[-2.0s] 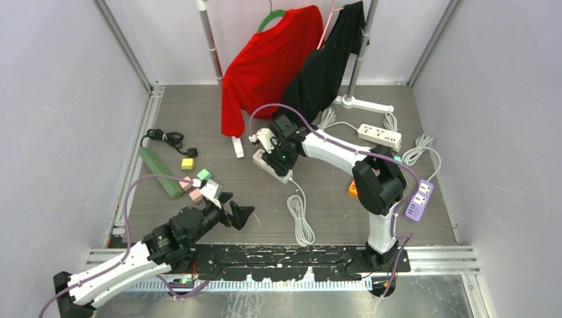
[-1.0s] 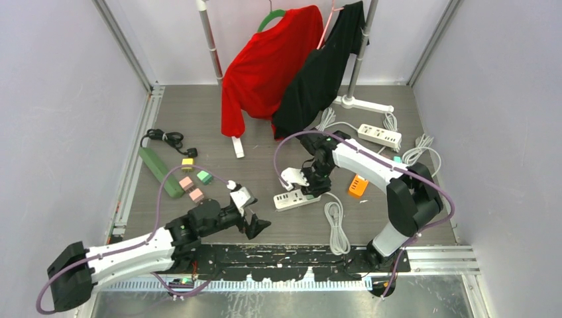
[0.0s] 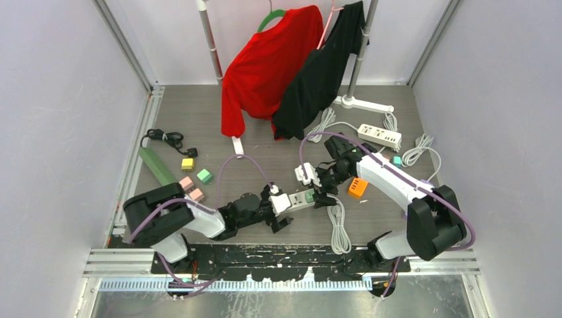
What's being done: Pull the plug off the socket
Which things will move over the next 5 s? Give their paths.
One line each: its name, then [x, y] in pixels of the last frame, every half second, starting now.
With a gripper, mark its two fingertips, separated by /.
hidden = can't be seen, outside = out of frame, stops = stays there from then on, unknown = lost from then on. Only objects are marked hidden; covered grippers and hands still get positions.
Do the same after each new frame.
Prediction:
robot's left gripper: [283, 193]/[293, 217] [287, 194]/[296, 212] [290, 196]/[295, 209] [290, 197]/[296, 209] [290, 198]/[296, 210] [291, 199]/[297, 211] stops

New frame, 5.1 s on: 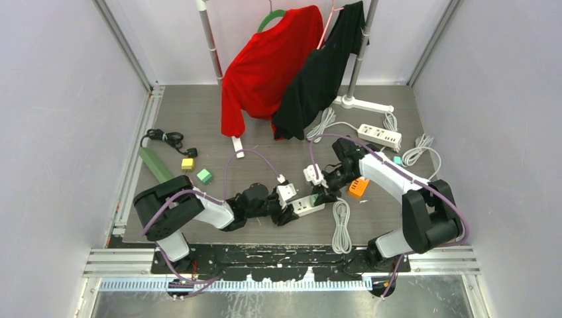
white power strip: [304, 206] [300, 203] [293, 199] stops
green plug: [315, 199] [318, 195] [317, 180] [311, 172] [307, 175] [306, 176] hidden hidden hidden hidden hidden
robot's left gripper: [292, 203]/[297, 214] [291, 203]/[296, 214] [277, 193]/[290, 208] [273, 176]/[288, 191] [280, 173]/[301, 183] [292, 171]/[310, 184] [301, 170]/[309, 176] [285, 179]/[294, 185] [220, 178]/[230, 176] [201, 171]/[211, 166] [195, 165]/[203, 159]
robot's right gripper: [315, 204]/[312, 197] [314, 206]/[311, 199] [318, 181]/[319, 174] [307, 168]/[310, 167] [304, 168]/[306, 169] [302, 169]/[305, 170] [302, 170]/[304, 171] [299, 169]/[308, 171] stops

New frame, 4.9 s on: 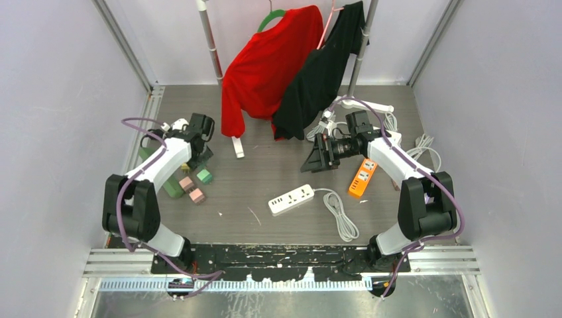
white power strip: [292, 199] [292, 199] [292, 199] [292, 199] [292, 199] hidden hidden [291, 199] [268, 191] [230, 178] [218, 177]
robot's left gripper: [195, 166]/[204, 160] [194, 169]/[204, 162] [191, 169]/[209, 155] [217, 165]/[232, 154] [274, 182]/[284, 199] [289, 186]/[304, 208] [286, 190]/[296, 210] [285, 195]/[292, 205] [276, 194]/[284, 204] [223, 176]/[236, 176] [191, 176]/[202, 169]
robot's right gripper: [301, 170]/[311, 171] [301, 170]/[311, 171] [302, 171]/[313, 171] [307, 170]/[317, 168] [312, 166]/[323, 164] [313, 165]/[324, 163] stops

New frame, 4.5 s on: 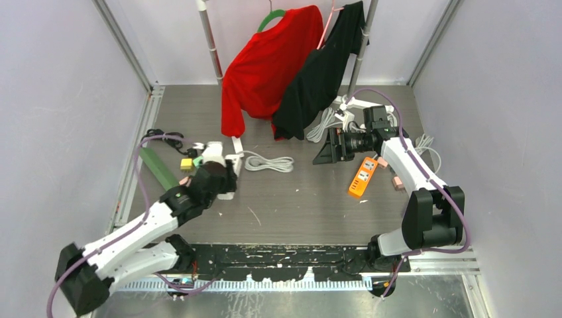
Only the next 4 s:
white power strip: [228, 177] [218, 177] [207, 177] [200, 178] [200, 183] [199, 188] stops
robot's left gripper: [222, 175]/[235, 176] [191, 176]/[202, 169] [194, 180]/[204, 172] [191, 182]/[209, 168] [195, 169]/[214, 154] [215, 146]/[229, 144] [195, 115]/[213, 126] [191, 116]/[207, 132] [192, 117]/[208, 132]
robot's right gripper: [314, 162]/[326, 160] [314, 162]/[326, 160] [314, 162]/[326, 160] [314, 162]/[326, 160] [315, 162]/[327, 161] [338, 144]/[358, 134] [368, 101]/[401, 86] [377, 93]/[411, 85] [377, 94]/[410, 86]

